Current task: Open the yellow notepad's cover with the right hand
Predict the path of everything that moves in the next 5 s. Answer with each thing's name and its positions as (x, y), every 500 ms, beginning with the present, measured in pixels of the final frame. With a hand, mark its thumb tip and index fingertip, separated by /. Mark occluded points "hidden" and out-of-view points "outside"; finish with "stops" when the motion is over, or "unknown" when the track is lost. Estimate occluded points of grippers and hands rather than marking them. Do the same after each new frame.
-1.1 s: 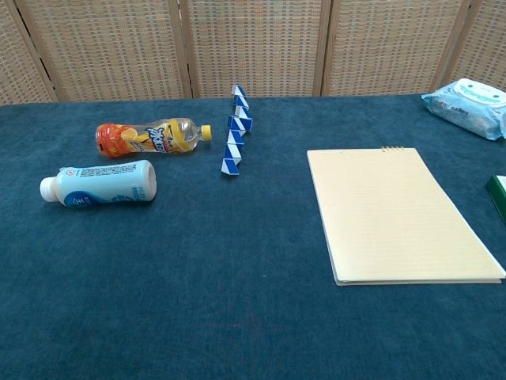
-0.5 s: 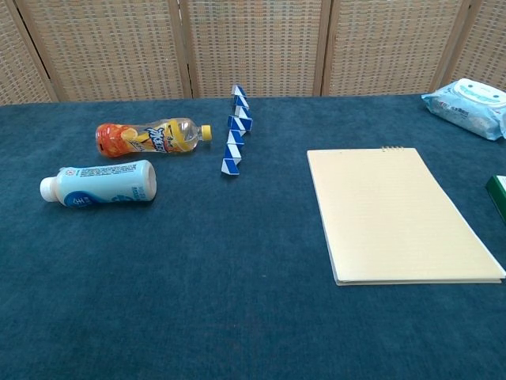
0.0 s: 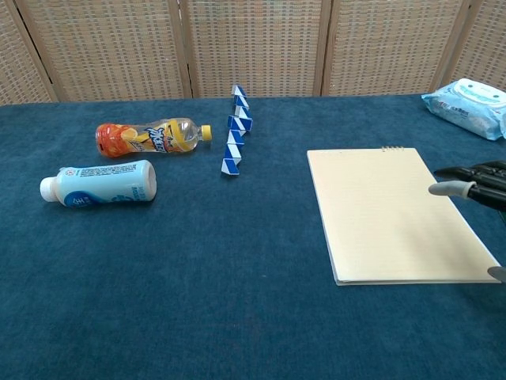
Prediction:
yellow spiral notepad: (393, 215) (393, 215) (393, 215) (390, 212) (379, 201) (370, 193) (367, 191) (370, 197) (372, 229) (372, 275) (379, 313)
right robot hand: (489, 271)/(429, 189) (474, 283)/(414, 211) (469, 283)/(412, 215) (464, 273)/(413, 213) (448, 248)/(402, 197) (428, 218)/(385, 168) (410, 197)/(375, 162) (410, 190)/(392, 172) (440, 214)/(423, 200) (482, 252)/(454, 240) (504, 305)/(504, 285)

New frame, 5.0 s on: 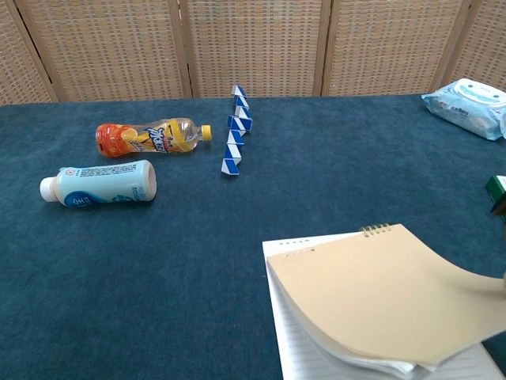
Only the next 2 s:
yellow spiral notepad: (379, 313) (383, 269) (368, 236) (358, 238) (353, 242)
right robot hand: (504, 305)/(504, 285) (471, 163)/(463, 145) (415, 112)/(423, 89) (390, 121)/(395, 65) (414, 81)/(412, 1)

